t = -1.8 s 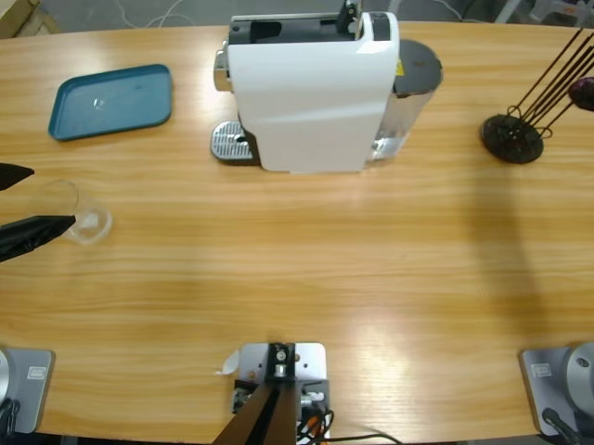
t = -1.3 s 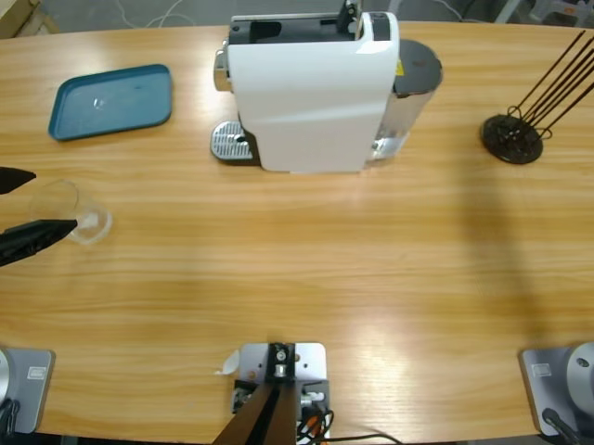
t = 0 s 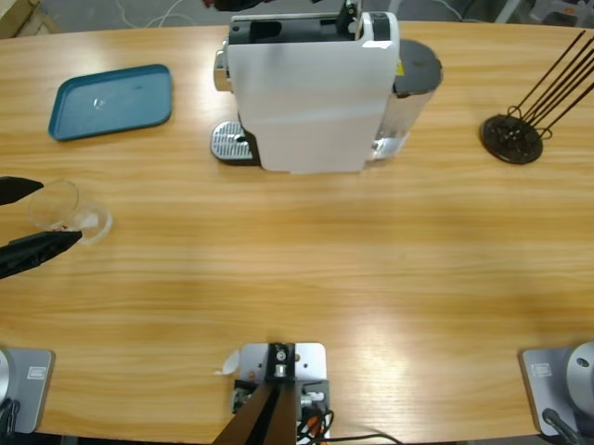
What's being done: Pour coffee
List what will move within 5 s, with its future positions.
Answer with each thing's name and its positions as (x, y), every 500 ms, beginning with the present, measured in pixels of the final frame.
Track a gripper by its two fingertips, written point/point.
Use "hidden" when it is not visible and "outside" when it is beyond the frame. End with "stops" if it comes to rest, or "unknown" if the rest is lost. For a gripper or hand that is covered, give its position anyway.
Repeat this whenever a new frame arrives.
purple coffee capsule: (210, 1) (238, 8) hidden hidden hidden hidden hidden hidden hidden hidden hidden
silver coffee machine lever: (355, 9) (355, 9) (355, 9) (355, 9) (355, 9) (355, 9) (355, 9) (350, 9) (333, 9) (303, 17) (290, 25)
robot's left gripper: (12, 193)/(45, 247) (12, 193)/(45, 247) (13, 195)/(46, 248) (9, 194)/(41, 248) (8, 196)/(40, 250) (9, 197)/(41, 251) (9, 199)/(41, 251) (6, 200)/(37, 253) (3, 201)/(33, 254) outside/(25, 254) outside/(26, 255)
robot's right gripper: outside (262, 5)/(262, 5) (270, 2)/(270, 2) (277, 12)/(279, 4) (272, 39)/outside outside outside outside outside outside (234, 38)/(234, 38)

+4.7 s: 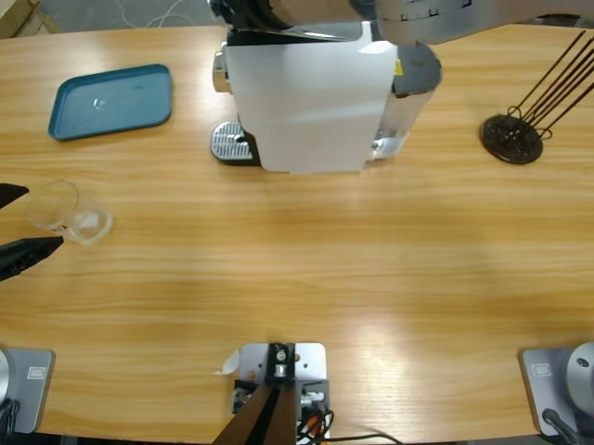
clear glass cup: (71, 212) (71, 212) (71, 212) (71, 212) (74, 212) (75, 211) (75, 211) (74, 210) (77, 189) (124, 154) (163, 130)
robot's left gripper: outside/(25, 254) outside/(26, 255) outside outside/(46, 200) (14, 212)/(72, 213) (23, 213)/(85, 217) (18, 210)/(78, 211) (39, 214)/(72, 213) (35, 196)/(68, 201) (82, 131)/(102, 153) (133, 102)/(142, 133)
robot's right gripper: (228, 11)/(228, 11) (191, 35)/(267, 38) (340, 1)/outside (433, 170)/(490, 131) (426, 171)/(482, 133) (426, 188)/(481, 151) (426, 192)/(480, 154) (424, 191)/(478, 154) (413, 185)/(467, 150) (415, 192)/(469, 156) (417, 183)/(472, 149)

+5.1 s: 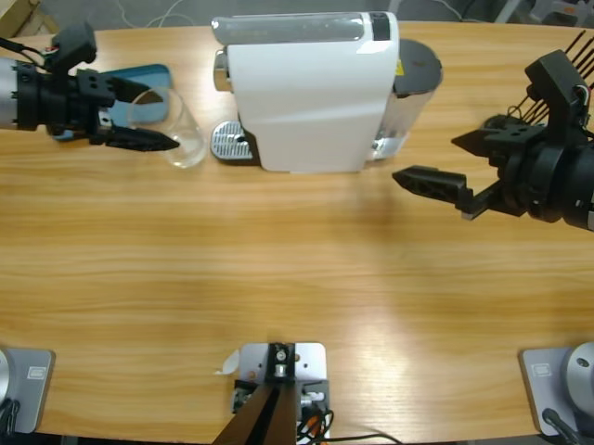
clear glass cup: (168, 127) (186, 130) (204, 124) (215, 123) (220, 123) stops
robot's left gripper: (146, 104)/(153, 134) (169, 108)/(175, 134) (190, 105)/(195, 129) (200, 97)/(205, 121) (206, 88)/(215, 134) (204, 85)/(214, 131) (136, 75)/(153, 128) (50, 86)/(83, 115) (50, 117)/(88, 146) (56, 132)/(92, 163) (56, 134)/(93, 165)
robot's right gripper: (415, 184)/(470, 150) (410, 179)/(466, 147) (411, 179)/(467, 146) (450, 190)/(504, 151) (447, 186)/(502, 147) (442, 186)/(496, 148) (479, 116)/(522, 94) outside outside (396, 2)/(396, 2) outside

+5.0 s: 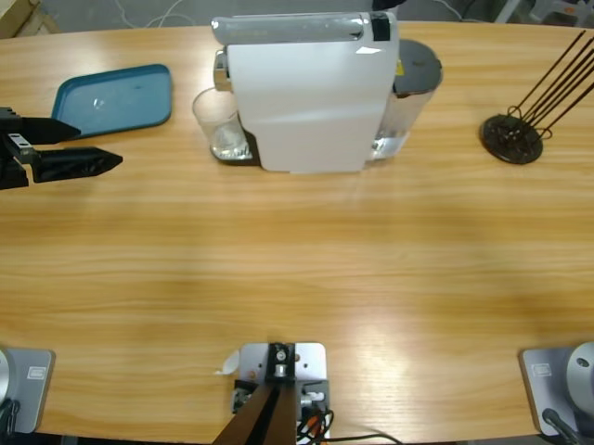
robot's left gripper: (56, 134)/(93, 165) (57, 137)/(93, 167) (57, 137)/(93, 167) (59, 144)/(95, 175) (53, 141)/(89, 172) (53, 141)/(89, 172) (30, 132)/(63, 169) (31, 131)/(64, 168) (53, 101)/(88, 140) (68, 110)/(100, 156) (78, 114)/(110, 159)
robot's right gripper: outside outside (396, 9)/(396, 9) (362, 17)/(428, 2) outside outside (418, 88)/(475, 62) (437, 181)/(481, 141) (417, 181)/(463, 142) (419, 190)/(463, 144) (428, 189)/(473, 143)

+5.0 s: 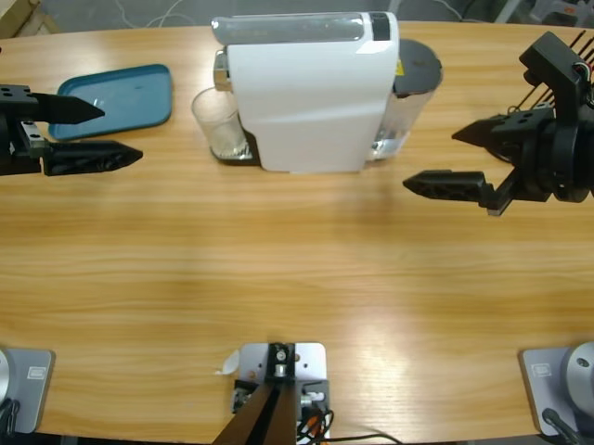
robot's left gripper: (78, 114)/(110, 159) (80, 115)/(112, 160) (83, 116)/(114, 161) (86, 119)/(118, 163) (90, 121)/(121, 164) (90, 119)/(121, 166) (90, 119)/(121, 166) (110, 109)/(144, 152) (123, 107)/(157, 148) (154, 77)/(188, 120) (185, 74)/(217, 114)

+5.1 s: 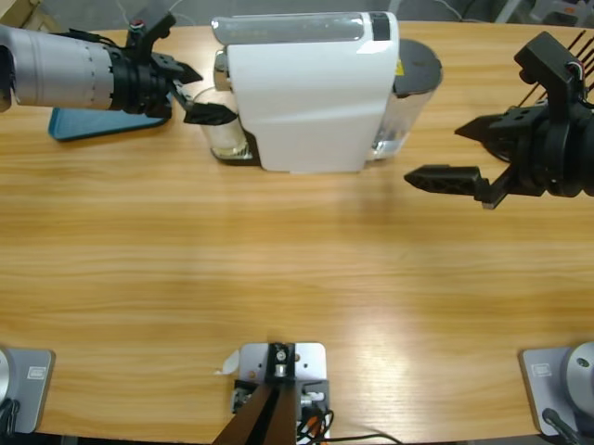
clear glass cup: (220, 123) (220, 123) (220, 124) (214, 124) (178, 117) (111, 100) (77, 89) (85, 89) stops
robot's left gripper: (188, 77)/(219, 116) (197, 90)/(226, 127) (206, 100)/(221, 118) (213, 114)/(213, 114) (169, 92)/(169, 92) (43, 56)/(43, 56) (64, 72)/(64, 72) (51, 78)/(96, 72) (6, 47)/(56, 36) outside outside
robot's right gripper: (427, 183)/(474, 138) (421, 187)/(467, 143) (420, 187)/(466, 143) (419, 186)/(465, 142) (418, 185)/(465, 142) (416, 185)/(463, 142) (405, 185)/(451, 144) (402, 189)/(448, 148) (408, 190)/(454, 149) (471, 180)/(524, 133) (508, 181)/(568, 133)

